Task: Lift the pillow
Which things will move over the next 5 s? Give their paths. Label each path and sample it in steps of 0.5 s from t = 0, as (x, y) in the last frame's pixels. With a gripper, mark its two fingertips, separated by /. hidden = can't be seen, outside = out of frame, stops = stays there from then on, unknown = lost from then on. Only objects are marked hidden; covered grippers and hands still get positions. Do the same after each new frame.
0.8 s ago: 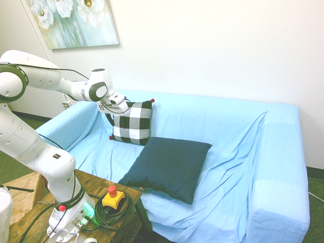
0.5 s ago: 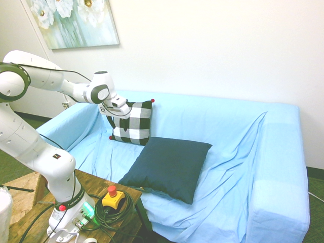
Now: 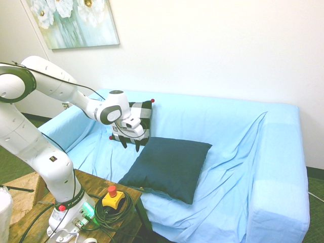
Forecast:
teal pillow with striped side: (168, 167) (168, 167) (168, 167) (168, 167) (168, 167) (169, 164) (172, 153) (176, 136) (179, 126) (180, 123) (181, 123)
gripper: (137, 151)/(126, 147) (152, 176)/(141, 171) (151, 194)/(140, 189) (150, 200)/(140, 195) (158, 198)/(147, 193) (164, 185)/(153, 180) (175, 160)/(164, 156) (181, 130)/(170, 127) (184, 110)/(174, 109) (186, 98)/(176, 98) (185, 95)/(174, 94)

